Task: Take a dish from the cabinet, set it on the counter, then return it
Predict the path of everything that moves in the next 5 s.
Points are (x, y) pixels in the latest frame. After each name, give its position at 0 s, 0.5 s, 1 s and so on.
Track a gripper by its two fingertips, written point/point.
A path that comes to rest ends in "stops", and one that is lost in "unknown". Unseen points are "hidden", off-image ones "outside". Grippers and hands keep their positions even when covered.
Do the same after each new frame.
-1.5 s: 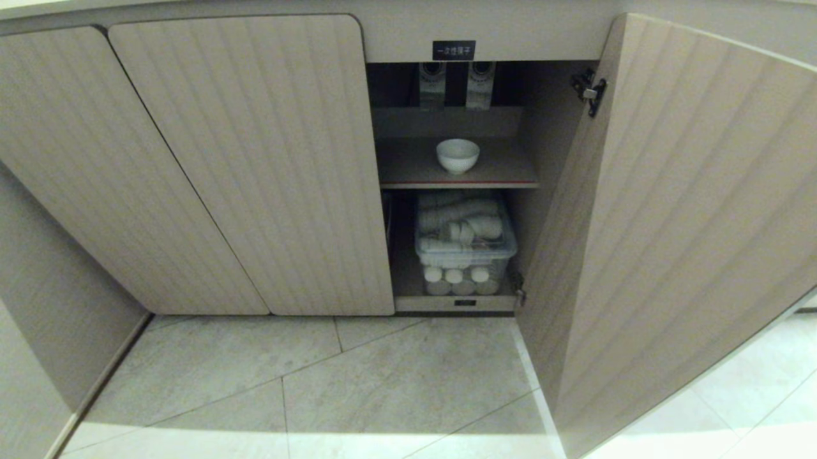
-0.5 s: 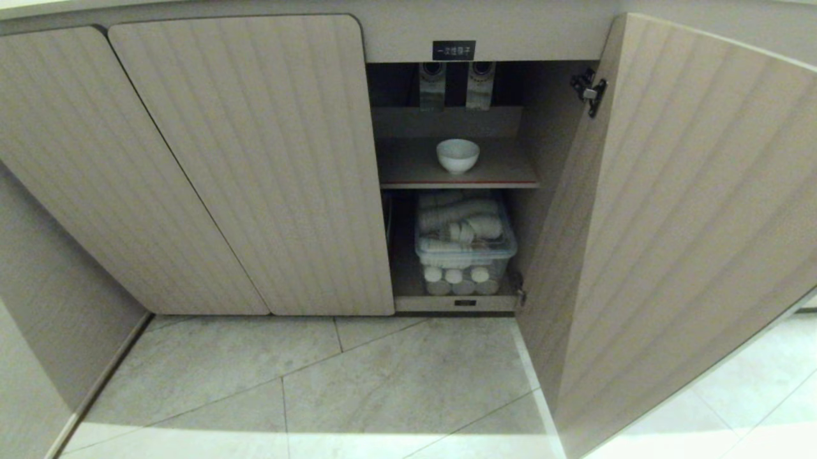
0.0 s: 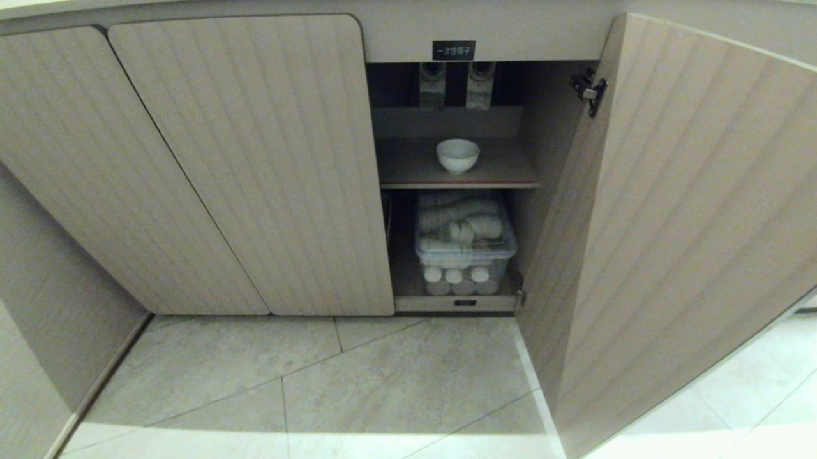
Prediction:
white bowl: (457, 156) (484, 156) (512, 156) (533, 156) (531, 156) (531, 156) (536, 165) (543, 176) (553, 196) (561, 218) (582, 254)

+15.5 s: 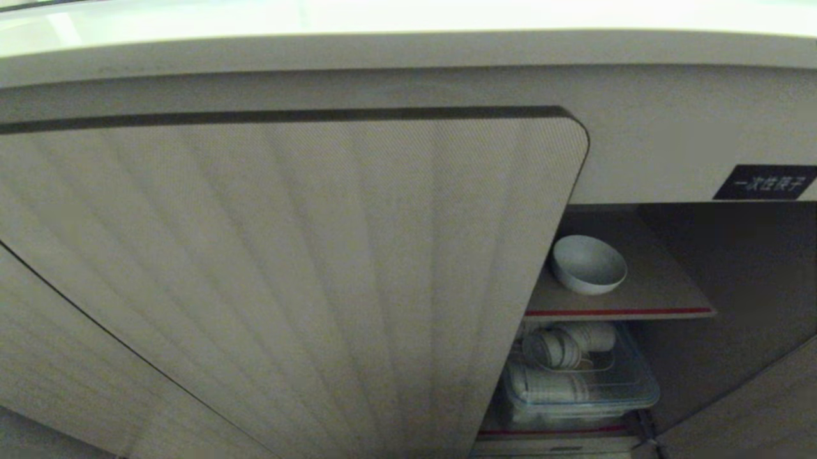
robot's right gripper: outside outside outside outside outside outside (698, 427)/(700, 426) (674, 377)/(676, 377) (668, 341)/(671, 341) (665, 324)/(667, 325) (669, 321)/(671, 321)

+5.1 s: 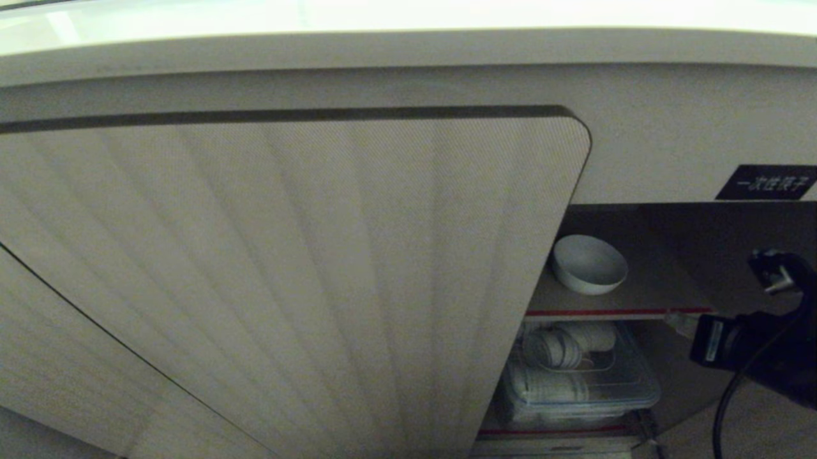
robot's right gripper: (668, 320)/(670, 321) (665, 310)/(667, 310) (660, 300)/(663, 300) (648, 290)/(654, 291) (628, 284)/(667, 291) (623, 282)/(676, 287) (620, 283)/(679, 288) (614, 275)/(674, 281) (609, 272)/(667, 278) (610, 267)/(669, 276) (603, 259)/(659, 271)

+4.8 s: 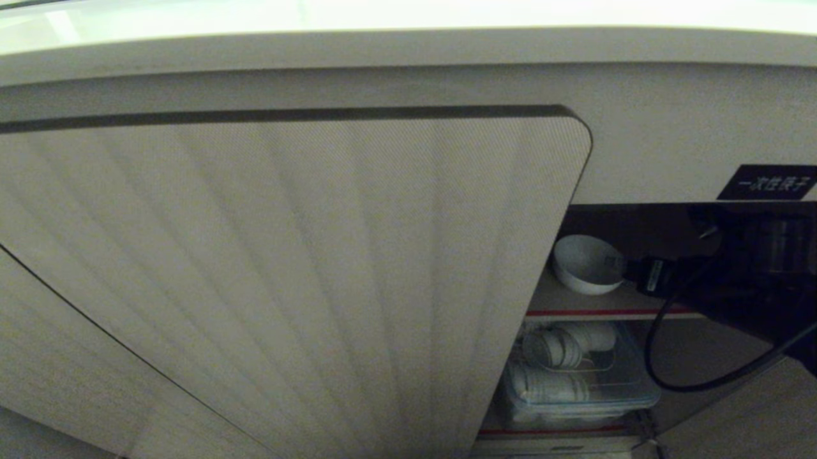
robot's right gripper: (606, 264)/(663, 274) (598, 264)/(653, 276) (592, 262)/(646, 273) (587, 265)/(639, 276) (583, 263)/(635, 274) (581, 263)/(633, 273) (578, 261)/(629, 272) (577, 264)/(628, 274) (578, 266)/(625, 275) (595, 267)/(605, 270) (598, 267)/(602, 268)

